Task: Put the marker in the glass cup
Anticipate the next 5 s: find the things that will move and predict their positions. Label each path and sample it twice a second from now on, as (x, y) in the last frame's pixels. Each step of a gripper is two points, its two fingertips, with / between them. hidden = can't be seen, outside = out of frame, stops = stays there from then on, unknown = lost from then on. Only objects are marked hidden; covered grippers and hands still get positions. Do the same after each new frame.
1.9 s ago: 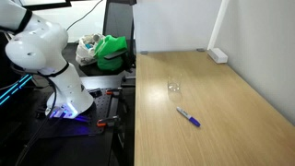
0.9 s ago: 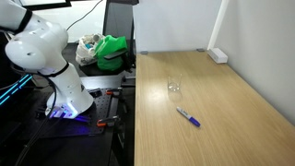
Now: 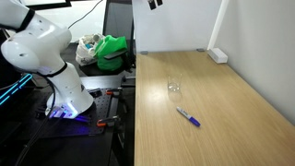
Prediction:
gripper: (155, 8)/(161, 4) (161, 19)/(170, 13) (162, 34)/(175, 27) (166, 49)/(180, 40) (169, 65)/(185, 56) (169, 84)/(185, 75) (170, 93)/(185, 84) (170, 93)/(185, 84) (173, 99)/(187, 90) (179, 105)/(192, 96) (183, 110)/(197, 102)

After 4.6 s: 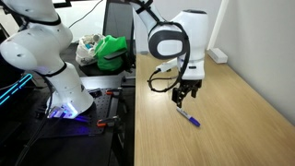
marker with blue cap: (189, 117) (189, 117) (189, 117) (189, 117) (189, 117) (189, 117) (192, 116) (198, 110) (203, 100) (209, 94) (215, 87)
gripper: (180, 107)/(193, 97) (184, 111)/(198, 103) (185, 116)/(199, 109) (184, 120)/(198, 113) (184, 121)/(196, 115) (188, 120)/(192, 118) (190, 119)/(194, 117) (198, 112)/(202, 111) (202, 101)/(205, 99) (207, 95)/(211, 93) (214, 88)/(218, 86)

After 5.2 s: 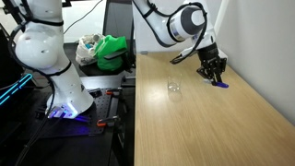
marker with blue cap: (216, 83) (215, 77) (212, 71) (209, 66) (206, 64) (200, 64) (199, 64) (196, 55) (191, 54) (186, 56) (181, 58)
gripper: (215, 85)/(220, 82) (215, 78)/(219, 75) (211, 73)/(215, 70) (208, 67)/(212, 64) (203, 65)/(208, 63) (198, 65)/(202, 63) (198, 65)/(202, 63) (195, 57)/(199, 55) (187, 50)/(191, 48) (183, 52)/(187, 51) (179, 59)/(183, 57)

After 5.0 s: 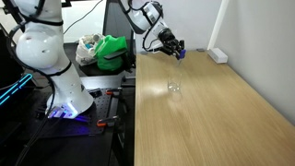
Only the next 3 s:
marker with blue cap: (181, 58) (179, 64) (177, 69) (174, 79) (174, 82) stops
gripper: (179, 59)/(183, 57) (177, 64)/(181, 63) (176, 69)/(179, 68) (176, 70)/(181, 68) (173, 69)/(184, 65) (180, 57)/(194, 51) (186, 41)/(201, 33)

